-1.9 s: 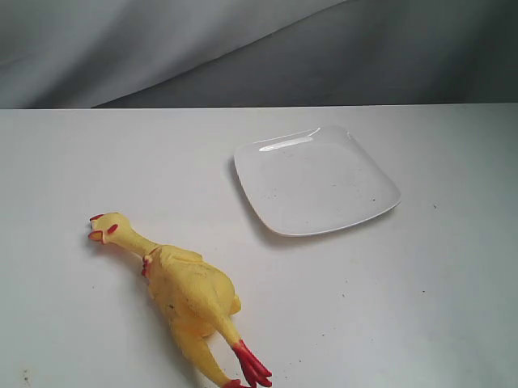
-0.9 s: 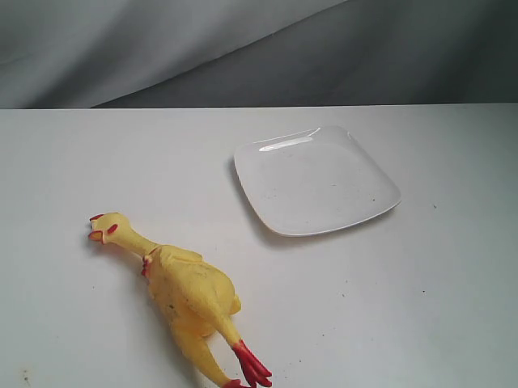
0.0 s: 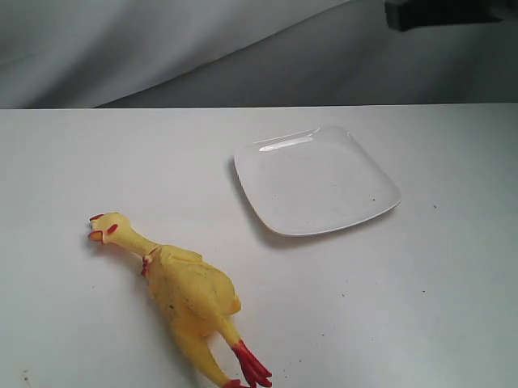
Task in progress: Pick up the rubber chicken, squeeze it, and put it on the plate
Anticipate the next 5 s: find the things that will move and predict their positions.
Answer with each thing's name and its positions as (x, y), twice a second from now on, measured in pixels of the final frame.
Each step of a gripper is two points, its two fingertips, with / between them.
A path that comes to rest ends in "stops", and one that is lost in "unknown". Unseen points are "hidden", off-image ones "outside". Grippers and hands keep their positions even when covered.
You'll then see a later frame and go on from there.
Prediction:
yellow rubber chicken: (185, 291) (185, 291) (185, 291) (170, 295) (182, 212) (271, 206) (246, 199) (236, 209) (230, 222) (233, 236) (227, 239)
robot's left gripper: outside outside outside outside outside outside outside outside (141, 126)/(146, 209) (174, 138)/(179, 219) (196, 172)/(200, 252)
robot's right gripper: outside (268, 198)/(270, 196) (206, 327)/(234, 293) (212, 324)/(218, 316) (240, 251)/(246, 239) (346, 239)/(350, 224) (326, 234)/(331, 220) (321, 236)/(325, 222) (315, 262)/(318, 247) (312, 272)/(315, 257) (312, 272)/(314, 257)

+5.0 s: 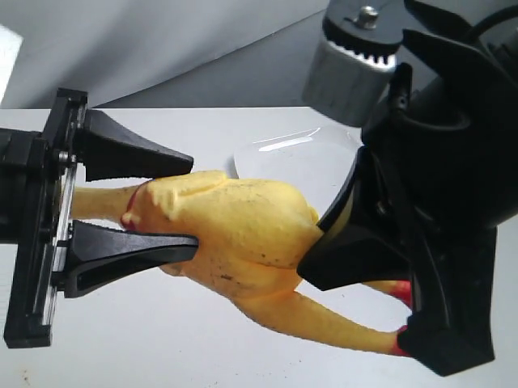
yellow rubber chicken: (227, 239) (227, 244) (229, 243) (233, 238) (234, 238) (235, 238) (236, 238) (239, 238) (234, 239) (229, 241) (226, 226)
robot's left gripper: (196, 172)/(200, 252) (196, 195)/(198, 240) (189, 162)/(200, 257) (190, 181)/(197, 239) (188, 165)/(200, 254) (189, 179)/(197, 236) (188, 175)/(197, 242) (187, 178)/(196, 229) (188, 178)/(196, 231) (189, 179)/(197, 235) (189, 167)/(200, 244)

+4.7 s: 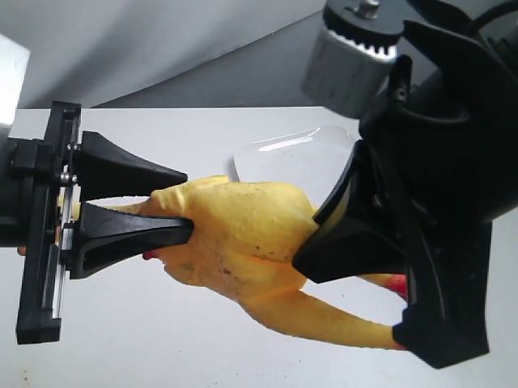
yellow rubber chicken: (229, 244) (223, 214) (242, 149) (298, 114) (303, 153) (311, 162) (316, 161) stops
robot's left gripper: (190, 186)/(196, 236) (186, 140)/(207, 227) (119, 82)/(142, 164) outside outside outside (4, 179)/(4, 179) (11, 201)/(11, 201) stops
robot's right gripper: (306, 267)/(309, 252) (303, 259)/(305, 244) (305, 175)/(310, 163) (322, 128)/(329, 123) (316, 187)/(321, 183) (341, 214)/(364, 197) outside outside outside outside outside

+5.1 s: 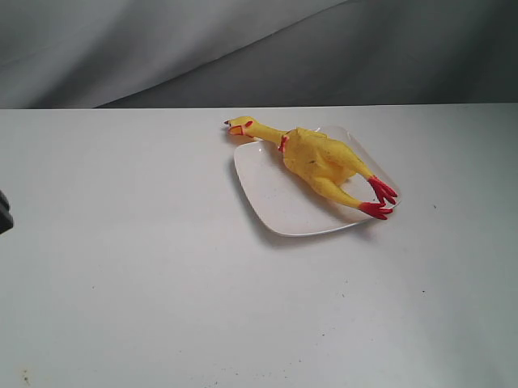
robot's left gripper: (11, 202)/(11, 202) (11, 203)/(11, 203) outside outside outside outside outside outside outside outside outside

